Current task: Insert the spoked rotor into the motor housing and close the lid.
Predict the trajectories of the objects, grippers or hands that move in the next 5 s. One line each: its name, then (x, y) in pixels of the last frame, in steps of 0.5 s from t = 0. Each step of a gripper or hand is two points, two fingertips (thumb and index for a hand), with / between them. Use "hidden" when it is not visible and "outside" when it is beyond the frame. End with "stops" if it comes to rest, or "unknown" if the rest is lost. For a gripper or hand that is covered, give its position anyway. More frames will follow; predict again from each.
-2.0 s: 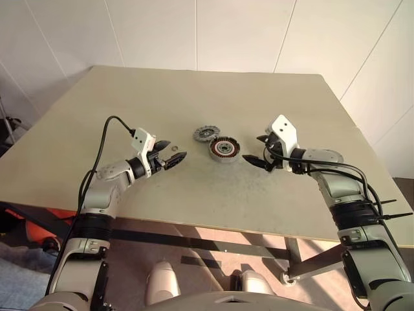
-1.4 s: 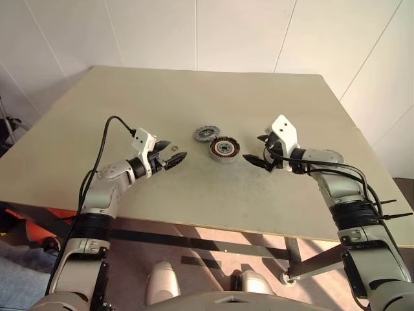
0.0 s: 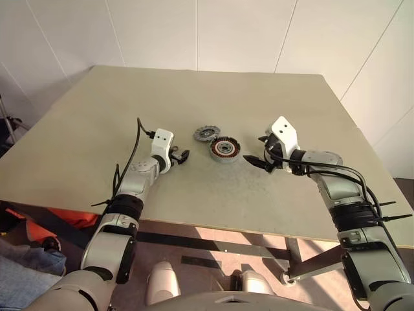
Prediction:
small metal ring: (175, 148) (175, 148) (176, 148) (206, 139) (229, 140) (228, 147) stops
left gripper: (169, 145)/(190, 150) (173, 146)/(183, 148) (174, 145)/(181, 147) (204, 137)/(209, 138) (227, 137)/(231, 139) (226, 144)/(230, 147) (223, 129)/(230, 132) (210, 107)/(219, 112) (194, 115)/(203, 119) (177, 122)/(186, 126) (179, 126)/(188, 130)
right gripper: (243, 156)/(258, 138) (244, 155)/(259, 137) (243, 153)/(259, 137) (245, 153)/(261, 137) (248, 152)/(266, 136) (252, 152)/(271, 135) (248, 151)/(267, 135) (239, 150)/(255, 135) (229, 150)/(243, 136) (220, 150)/(232, 138) (217, 151)/(231, 138)

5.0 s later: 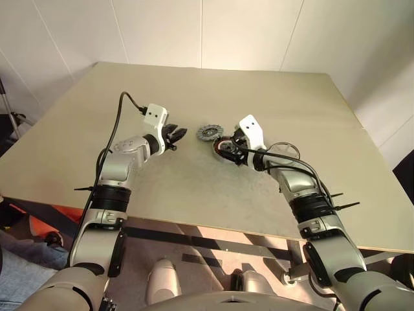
left gripper: (179, 126)/(188, 130) (179, 128)/(188, 132) (178, 129)/(187, 132) (178, 129)/(187, 133) (179, 130)/(188, 134) (179, 132)/(188, 136) stops
right gripper: (217, 151)/(231, 138) (221, 149)/(229, 139) (221, 149)/(229, 140) (220, 149)/(229, 139) (216, 149)/(228, 137) (220, 148)/(227, 141) stops

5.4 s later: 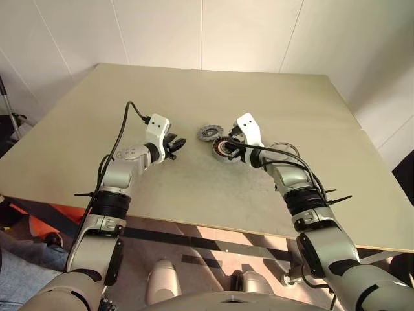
spoked rotor: (280, 155) (280, 155) (280, 155) (280, 155) (280, 155) (280, 155) (280, 155) (279, 154) (271, 148) (263, 142) (243, 141)
left gripper: (177, 135)/(186, 139) (178, 136)/(187, 141) (178, 139)/(187, 143) (177, 140)/(186, 144) (177, 140)/(186, 145) (178, 141)/(187, 145) (179, 143)/(188, 147) stops
right gripper: (224, 146)/(228, 143) (227, 148)/(230, 145) (228, 149)/(230, 146) (227, 149)/(229, 145) (241, 149)/(243, 145) (265, 149)/(267, 144) (304, 137)/(307, 133) (295, 157)/(297, 156) (281, 150)/(283, 148) (268, 142)/(269, 140) (246, 139)/(248, 136)
human hand: outside outside outside outside outside outside (5, 189)/(16, 165) (5, 249)/(14, 214) outside outside outside

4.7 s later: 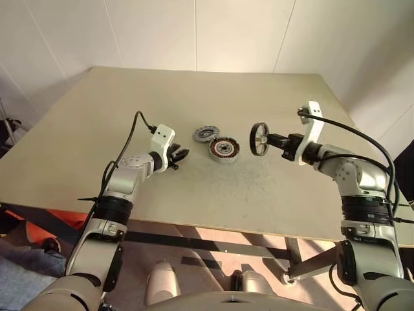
grey ribbed lid: (207, 133) (207, 133) (207, 133) (207, 133) (207, 133) (207, 133) (207, 133) (206, 133) (210, 130) (228, 128) (237, 141)
spoked rotor: (259, 139) (239, 141) (230, 141) (225, 146) (225, 146) (225, 146) (225, 146) (225, 146) (225, 144) (230, 144) (226, 152)
left gripper: (180, 145)/(190, 150) (178, 145)/(187, 150) (176, 146)/(185, 151) (176, 146)/(185, 151) (176, 146)/(185, 151) (176, 146)/(185, 151) (176, 146)/(185, 151) (175, 147)/(184, 152) (175, 148)/(184, 152) (175, 151)/(184, 155) (171, 157)/(180, 161)
right gripper: (263, 139)/(264, 137) (243, 138)/(244, 134) (235, 135)/(237, 131) (231, 131)/(237, 126) (228, 126)/(235, 120) (221, 136)/(227, 130) (226, 139)/(229, 128) (228, 152)/(230, 137) (229, 159)/(231, 136) (230, 157)/(235, 134) (219, 159)/(227, 144)

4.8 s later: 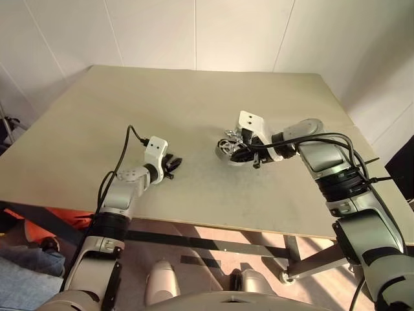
round motor housing: (232, 152) (218, 160) (214, 165) (217, 165) (216, 165) (216, 165) (216, 165) (218, 164) (216, 150) (215, 149) (213, 154)
grey ribbed lid: (238, 136) (237, 148) (241, 154) (245, 154) hidden (244, 155) (244, 155) (245, 153) hidden hidden hidden
spoked rotor: (232, 148) (219, 157) (214, 162) (217, 162) (216, 163) (216, 163) (216, 163) (218, 162) (218, 148) (216, 146) (214, 151)
right gripper: (230, 159)/(237, 139) (206, 154)/(213, 146) (204, 133)/(208, 130) (229, 139)/(235, 136) (225, 170)/(231, 157) (217, 179)/(222, 158) (219, 181)/(223, 157) (220, 178)/(224, 154) (213, 162)/(221, 140) (214, 154)/(222, 137) (224, 148)/(230, 140)

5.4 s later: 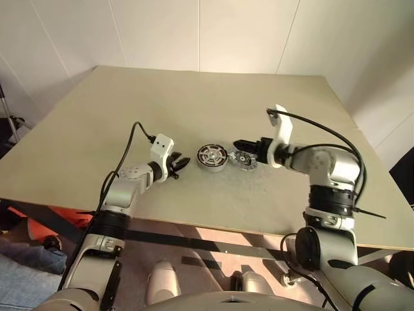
grey ribbed lid: (243, 159) (243, 159) (241, 157) (236, 150) (231, 141) (217, 145) (213, 147) stops
left gripper: (182, 154)/(191, 158) (185, 152)/(194, 158) (183, 154)/(191, 159) (180, 153)/(189, 158) (179, 152)/(187, 157) (175, 151)/(184, 156) stops
right gripper: (233, 143)/(236, 142) (252, 160)/(254, 158) (249, 157)/(251, 154) (239, 142)/(241, 138) (228, 123)/(231, 120) (220, 120)/(224, 117) (209, 140)/(224, 135) (199, 147)/(216, 133) (202, 146)/(218, 133) (204, 147)/(220, 134) (204, 149)/(220, 135)

